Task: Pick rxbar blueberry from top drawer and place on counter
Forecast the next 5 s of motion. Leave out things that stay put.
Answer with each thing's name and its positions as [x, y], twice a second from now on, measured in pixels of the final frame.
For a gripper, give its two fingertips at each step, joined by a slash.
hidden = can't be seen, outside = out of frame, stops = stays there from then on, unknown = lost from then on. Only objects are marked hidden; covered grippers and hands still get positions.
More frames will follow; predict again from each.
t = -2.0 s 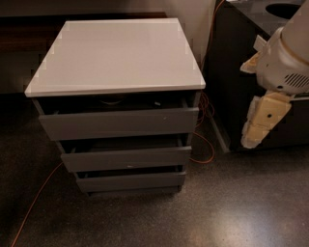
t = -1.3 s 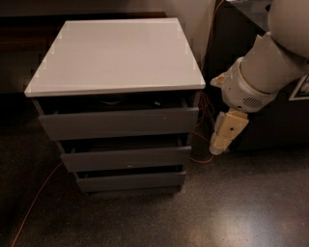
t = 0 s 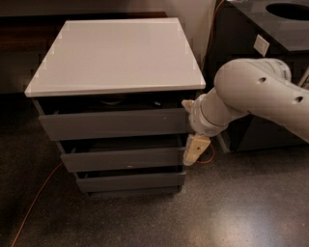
gray drawer: [119, 114] [119, 114] [119, 114] [119, 114] [119, 114] [119, 114] [119, 115] [119, 116] [119, 117] [118, 121] [118, 123]
dark blue snack bar: [157, 99] [157, 99] [157, 99] [157, 99] [157, 99] [157, 99] [157, 99] [157, 100] [157, 101] [157, 106] [158, 109]
white paper bowl: [112, 95] [112, 95] [112, 95] [112, 95] [112, 95] [112, 95] [112, 96] [111, 96] [111, 97] [111, 102] [111, 105]
robot gripper: [187, 163]/[183, 103] [178, 158]/[174, 103] [169, 154]/[164, 104] [162, 150]/[158, 103] [159, 146]/[156, 103] [158, 141]/[156, 103] [155, 133]/[155, 106] [155, 130]/[155, 109] [155, 126]/[155, 113] [156, 133]/[156, 118] [156, 137]/[156, 123]

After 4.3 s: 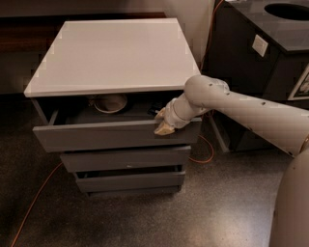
gray drawer: [118, 121] [118, 122] [118, 125] [118, 126] [118, 129] [118, 130] [118, 135] [117, 138] stops
dark blue snack bar: [157, 106] [158, 108] [159, 112] [158, 113] [158, 117] [159, 118] [160, 124] [160, 128] [160, 131] stops
white paper bowl: [111, 102] [111, 104] [111, 108] [110, 109] [110, 113] [110, 113] [109, 120] [109, 124] [109, 126] stops
crumpled chip bag: [103, 90] [103, 91] [103, 95] [102, 96] [102, 98] [102, 99] [101, 104] [101, 107] stops
robot gripper: [156, 132]/[156, 118] [156, 135]/[156, 121] [155, 140]/[155, 127] [155, 142]/[155, 128] [154, 146]/[154, 132] [153, 146]/[154, 134] [154, 154]/[154, 144] [153, 159]/[154, 149] [152, 161]/[153, 152] [152, 161]/[153, 152] [150, 159]/[150, 152]

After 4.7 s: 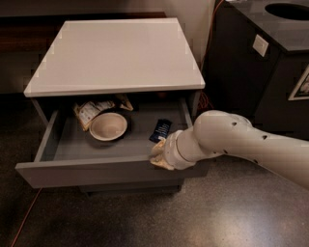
robot gripper: [151, 161]/[152, 152] [149, 158]/[149, 152] [147, 156]/[151, 142] [144, 153]/[156, 127] [142, 151]/[160, 112] [138, 150]/[158, 112] [132, 147]/[156, 112] [130, 147]/[157, 115] [135, 146]/[161, 117] [140, 144]/[165, 118] [146, 139]/[165, 121]

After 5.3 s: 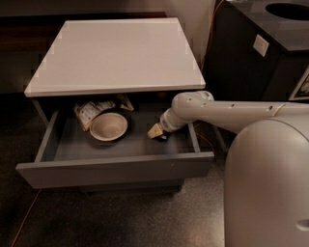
dark blue snack bar: [161, 130] [162, 129] [161, 129] [157, 129] [151, 128] [147, 125] [141, 119] [137, 110] [137, 96] [139, 83] [141, 74]
robot gripper: [150, 136]/[163, 124] [153, 133]/[160, 128] [153, 133]/[158, 128] [151, 132]/[155, 128] [147, 131]/[150, 126] [143, 128]/[146, 123] [138, 122]/[141, 117] [133, 113]/[136, 107] [133, 99]/[136, 93] [134, 86]/[137, 81] [137, 78]/[139, 72]

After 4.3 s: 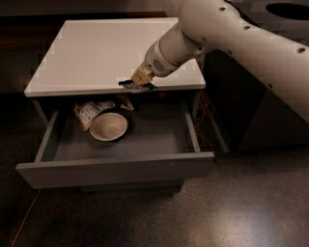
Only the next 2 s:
dark blue snack bar: [138, 86] [140, 77] [143, 68] [144, 63] [143, 66]
robot gripper: [133, 89]/[136, 83] [136, 81]/[138, 75] [138, 72]/[141, 66] [139, 68]/[143, 60] [134, 73]/[144, 58]

